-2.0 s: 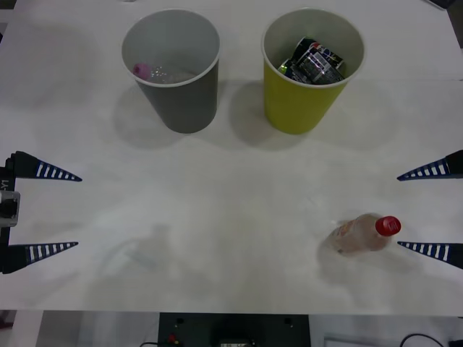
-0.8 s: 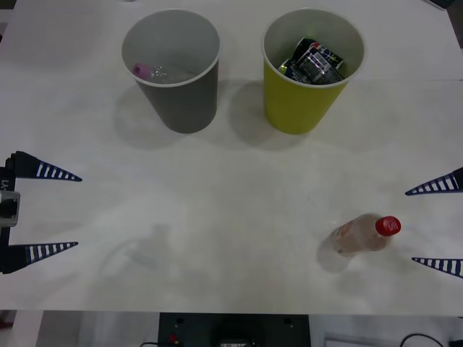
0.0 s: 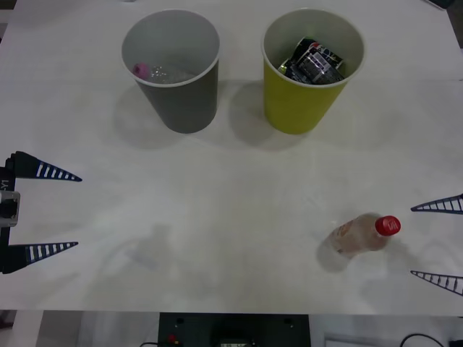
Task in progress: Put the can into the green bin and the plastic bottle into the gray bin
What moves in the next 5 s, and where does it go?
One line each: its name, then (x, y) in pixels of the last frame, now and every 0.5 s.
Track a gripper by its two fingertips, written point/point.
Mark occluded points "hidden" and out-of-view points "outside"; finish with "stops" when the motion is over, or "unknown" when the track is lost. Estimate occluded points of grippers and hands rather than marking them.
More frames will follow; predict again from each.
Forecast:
clear plastic bottle with red cap: (363, 234) (363, 234) (363, 234) (363, 234) (364, 234) (364, 233) (366, 231) (369, 226) (372, 220) (371, 208) (366, 188)
robot's right gripper: (416, 270)/(415, 212) (402, 268)/(405, 214) (378, 267)/(386, 218) (356, 260)/(369, 215) (345, 255)/(359, 211) (345, 248)/(355, 217) (348, 236)/(351, 228) (351, 235)/(353, 227) (356, 230)/(358, 222) (357, 215)/(359, 207) (351, 202)/(354, 195)

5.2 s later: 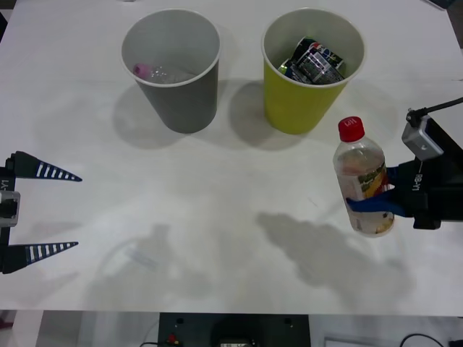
clear plastic bottle with red cap: (363, 180) (348, 146) (327, 101) (305, 55) (262, 14) (212, 4) (196, 14) (189, 29) (183, 44) stops
robot's right gripper: (349, 192)/(352, 185) (334, 161)/(338, 154) (316, 122)/(319, 115) (295, 74)/(299, 68) (253, 32)/(258, 27) (202, 15)/(208, 10) (157, 8)/(164, 3) (149, 15)/outside (163, 20)/outside (213, 19)/outside (271, 46)/(292, 8)

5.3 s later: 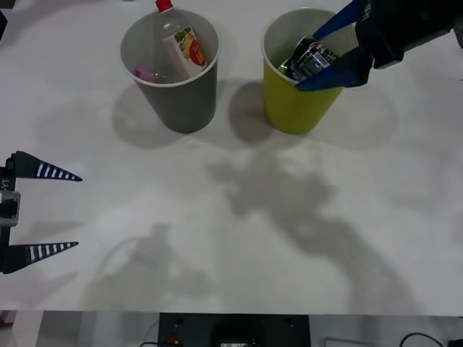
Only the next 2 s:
robot's right gripper: (301, 82)/(317, 36) (353, 135)/(357, 76) (393, 179)/(391, 116) (406, 217)/(400, 155) (407, 236)/(400, 177)

